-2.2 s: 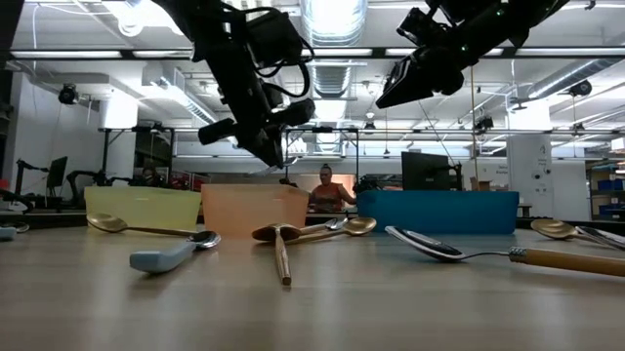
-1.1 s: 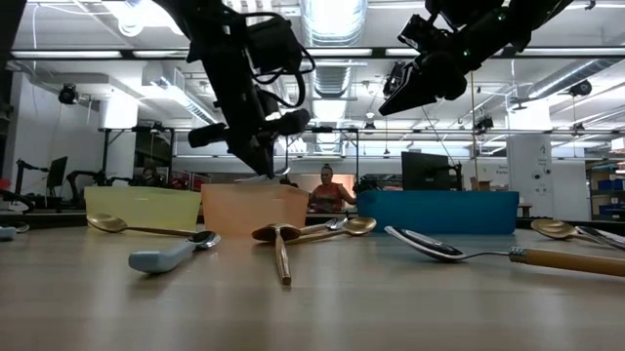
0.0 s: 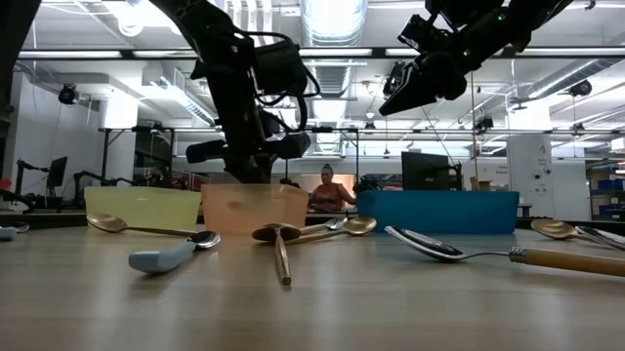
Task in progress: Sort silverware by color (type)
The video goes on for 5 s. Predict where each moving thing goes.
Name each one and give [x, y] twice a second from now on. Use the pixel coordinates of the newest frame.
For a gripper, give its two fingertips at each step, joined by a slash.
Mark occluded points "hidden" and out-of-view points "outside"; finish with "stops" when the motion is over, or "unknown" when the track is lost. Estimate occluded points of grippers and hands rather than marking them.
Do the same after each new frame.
robot's left gripper: [262, 194]/[263, 194] [262, 195]/[263, 195] [260, 196]/[261, 196] [260, 197]/[262, 197] [264, 193]/[267, 193] [261, 197]/[263, 197] [258, 204]/[260, 204] [258, 204]/[260, 204] [258, 204]/[260, 204] [253, 202]/[266, 201] [261, 138]/[272, 139]

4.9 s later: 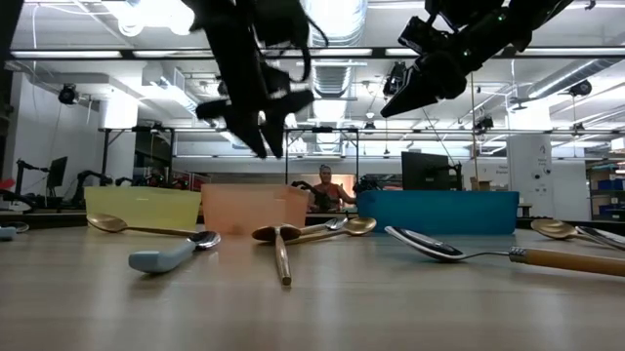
gold spoon: [578, 234] [578, 234] [578, 234] [578, 234] [578, 234] [578, 234] [582, 235] [574, 235] [549, 209] [476, 163] [376, 116]
robot's left gripper: [263, 151]/[275, 151] [239, 107]/[244, 107] [224, 83]/[226, 78] [220, 75]/[221, 69] [233, 62]/[235, 58] [238, 60]/[239, 56] [238, 60]/[239, 56] [238, 59]/[240, 55] [239, 62]/[241, 56] [249, 63]/[252, 56] [282, 66]/[288, 58]
robot's right gripper: [381, 115]/[381, 115] [382, 114]/[383, 116] [390, 104]/[393, 110] [497, 163]/[504, 166] [571, 196]/[580, 196] [577, 229]/[597, 229] [579, 244]/[598, 244] [581, 247]/[583, 247] [545, 220]/[545, 219] [434, 152]/[434, 152] [351, 86]/[351, 86]

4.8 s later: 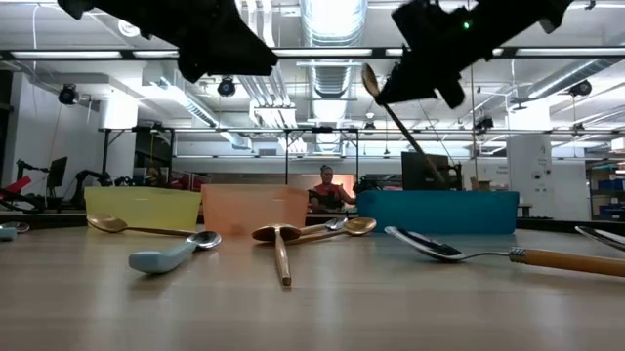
gold spoon: [399, 122] [342, 107] [320, 104] [298, 101] [275, 98] [256, 82] [236, 67] [214, 68] [191, 81] [178, 89] [208, 79]
robot's left gripper: [270, 70]/[275, 62] [277, 68]/[285, 62] [278, 61]/[290, 51] [266, 59]/[279, 51] [270, 57]/[270, 56] [271, 55]/[271, 55] [246, 38]/[246, 37] [207, 54]/[207, 54] [176, 70]/[176, 70] [197, 65]/[197, 65] [231, 49]/[231, 49]
robot's right gripper: [374, 100]/[374, 101] [326, 84]/[326, 84] [300, 76]/[300, 76] [271, 69]/[271, 69] [271, 71]/[271, 71] [268, 73]/[275, 75] [291, 65]/[299, 68] [327, 87]/[331, 87] [324, 103]/[326, 105] [307, 80]/[308, 84] [267, 78]/[268, 92]

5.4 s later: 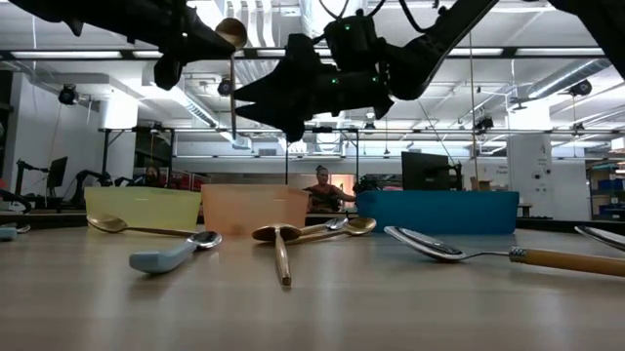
gold spoon: [232, 71] [235, 69] [241, 70] [242, 68] [242, 66] [245, 63] [250, 73] [253, 78] [253, 80] [222, 87] [187, 102]
robot's left gripper: [233, 50]/[233, 50] [234, 49]/[234, 49] [239, 49]/[239, 49] [239, 52]/[240, 46] [236, 61]/[241, 48] [232, 76]/[238, 63] [238, 87]/[249, 78] [253, 85]/[266, 78] [260, 86]/[260, 86] [241, 92]/[241, 92] [179, 108]/[179, 108]
robot's right gripper: [236, 96]/[238, 110] [236, 111]/[241, 120] [235, 111]/[238, 116] [237, 113]/[237, 113] [237, 110]/[237, 110] [242, 112]/[242, 112] [251, 124]/[252, 124] [253, 127]/[253, 127] [252, 125]/[254, 126] [256, 128]/[267, 135] [305, 130]/[313, 134]

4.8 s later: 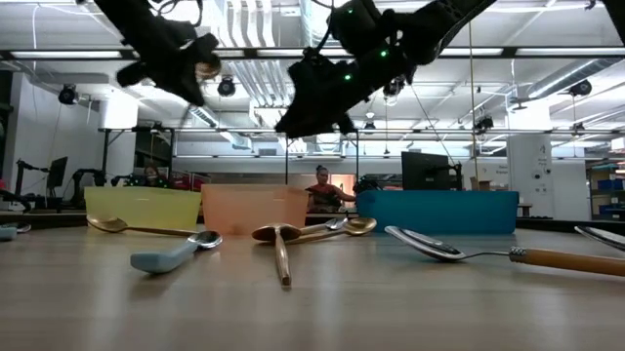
gold spoon: [194, 92] [175, 118] [159, 143] [145, 163] [138, 170] [137, 172] [142, 175] [143, 168] [140, 168] stops
robot's left gripper: [197, 104]/[197, 104] [169, 128]/[170, 128] [164, 157]/[164, 157] [151, 177]/[151, 177] [143, 180]/[143, 180] [145, 181]/[146, 181] [148, 182]/[150, 182] [149, 183]/[151, 182] [145, 184]/[146, 184] [141, 184]/[143, 184] [139, 184]/[142, 184]
robot's right gripper: [280, 130]/[290, 136] [337, 104]/[343, 110] [371, 74]/[374, 81] [372, 70]/[372, 77] [372, 70]/[372, 77] [372, 70]/[372, 78] [372, 71]/[372, 78] [373, 75]/[373, 82] stops

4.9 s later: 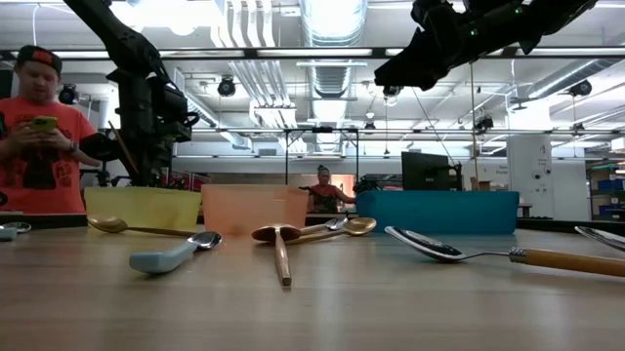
robot's left gripper: [139, 184]/[141, 184] [133, 186]/[149, 182] [162, 157]/[175, 153] [231, 93]/[239, 86] [233, 61]/[234, 53] [240, 48]/[238, 40] [237, 44]/[234, 36] [232, 48]/[227, 40] [229, 55]/[224, 48] [228, 59]/[224, 50] [232, 54]/[229, 44]
robot's right gripper: [374, 76]/[374, 83] [374, 76]/[374, 83] [374, 76]/[374, 83] [372, 72]/[373, 81] [372, 64]/[374, 82] [360, 28]/[361, 59] [425, 109]/[432, 128] [520, 179]/[520, 185] [551, 264]/[546, 252] [517, 241]/[519, 231] [503, 274]/[505, 261]

